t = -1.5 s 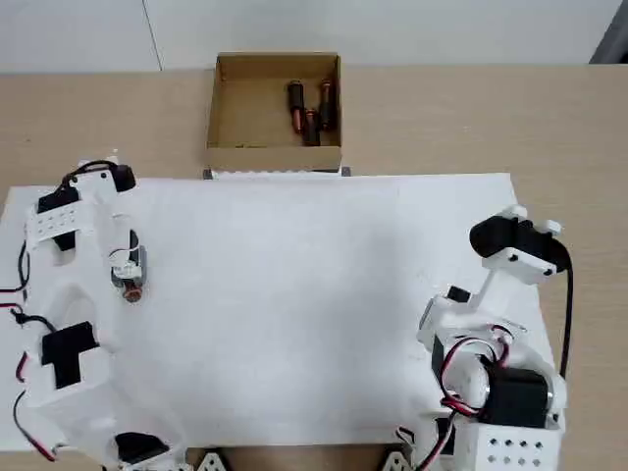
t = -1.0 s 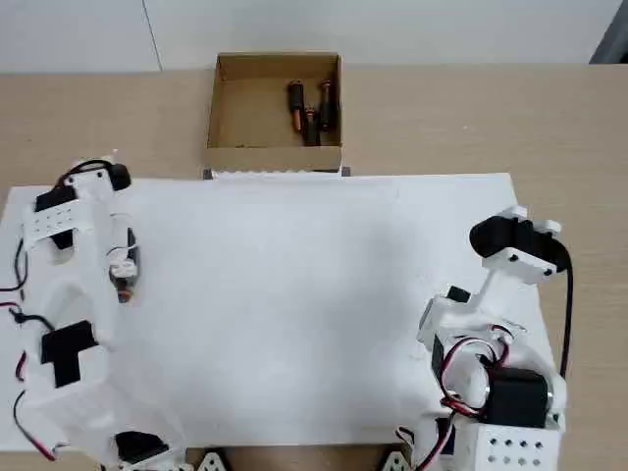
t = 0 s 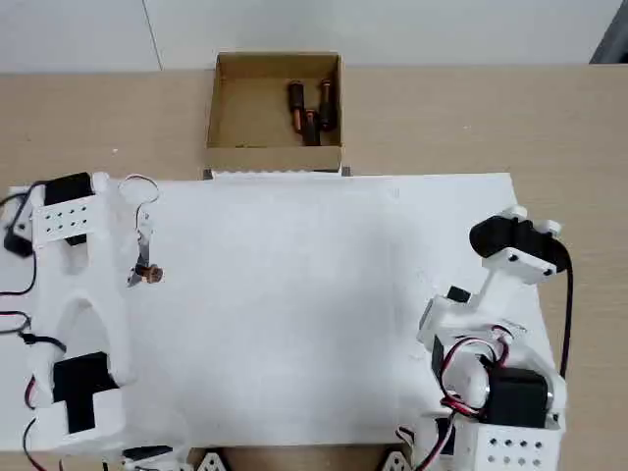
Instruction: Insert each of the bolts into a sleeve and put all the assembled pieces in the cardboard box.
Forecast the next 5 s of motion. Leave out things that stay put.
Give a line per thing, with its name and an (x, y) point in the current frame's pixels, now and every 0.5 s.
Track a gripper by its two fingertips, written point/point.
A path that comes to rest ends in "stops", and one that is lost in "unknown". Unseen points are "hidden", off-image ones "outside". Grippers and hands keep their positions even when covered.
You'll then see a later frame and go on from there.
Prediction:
copper-colored bolt: (139, 271) (144, 276) (148, 282) (149, 283) (149, 283) (150, 284) (150, 284) (150, 284) (150, 281) (151, 280) (171, 266)
left gripper: (130, 285)/(143, 265) (130, 284)/(148, 257) (130, 283)/(152, 249) (122, 279)/(158, 261) (116, 272)/(162, 279) (130, 266)/(150, 292) (138, 269)/(143, 293) (142, 271)/(147, 299) (145, 275)/(147, 293) (148, 276)/(150, 291) (169, 261)/(174, 275)

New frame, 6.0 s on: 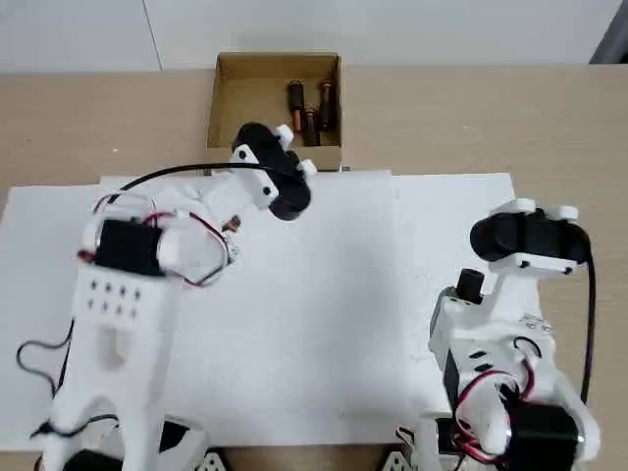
copper-colored bolt: (221, 233) (228, 218) (221, 232) (226, 247) (245, 249) (265, 249) (272, 252) (278, 255) (287, 266) (298, 283) (305, 288)
black sleeve: (469, 287) hidden (396, 273) (362, 279) (328, 287) (313, 291) (312, 290) (311, 289) hidden hidden hidden
left gripper: (222, 224)/(232, 233) (223, 204)/(237, 210) (206, 216)/(226, 216) (206, 233)/(229, 228) (225, 235)/(248, 230) (245, 235)/(267, 230) (252, 238)/(275, 233) (260, 240)/(282, 235) (269, 253)/(291, 248) (279, 271)/(301, 267) (280, 272)/(308, 272)
right gripper: (452, 288)/(482, 294) (447, 284)/(476, 286) (409, 279)/(436, 273) (352, 287)/(376, 274) (319, 296)/(340, 280) (305, 301)/(325, 283) stops

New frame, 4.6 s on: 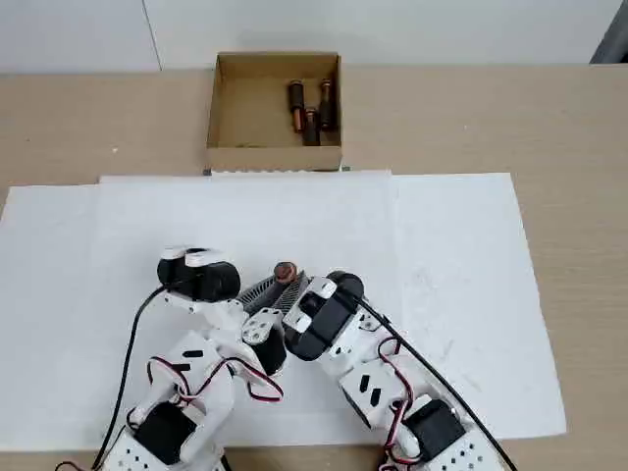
copper-colored bolt: (300, 287) (307, 289) (317, 288) (339, 278) (361, 268) hidden hidden hidden hidden hidden hidden
black sleeve: hidden hidden (319, 291) (342, 281) (364, 272) hidden hidden hidden hidden hidden hidden
left gripper: (281, 275)/(303, 271) (280, 271)/(309, 272) (272, 267)/(305, 273) (241, 265)/(265, 269) (209, 263)/(226, 265) (197, 263)/(211, 264) stops
right gripper: (301, 302)/(321, 284) (303, 302)/(323, 284) (309, 299)/(329, 282) (331, 289)/(353, 275) (353, 280)/(376, 267) (365, 260)/(389, 249) (370, 234)/(394, 225) (375, 207)/(399, 201) (353, 160)/(375, 155) (324, 108)/(344, 103) (294, 100)/(313, 93)

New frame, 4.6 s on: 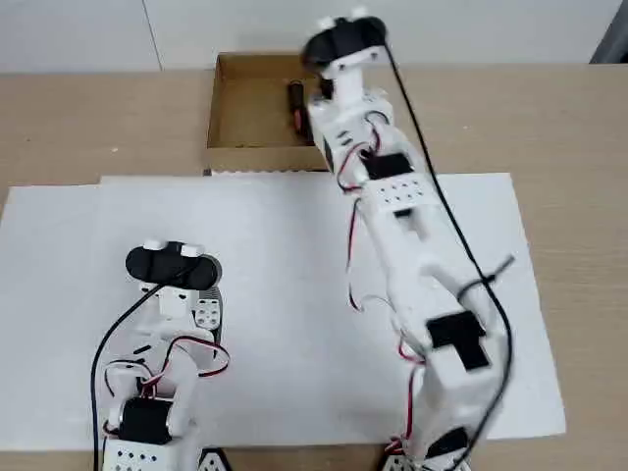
right gripper: (318, 97)/(338, 92) (288, 100)/(306, 93) (268, 102)/(291, 91) (277, 103)/(309, 88) (306, 102)/(337, 91) (338, 108)/(370, 99) (393, 148)/(429, 144) (404, 181)/(442, 180) (405, 234)/(439, 229) (417, 267)/(441, 264) (417, 276)/(434, 273)

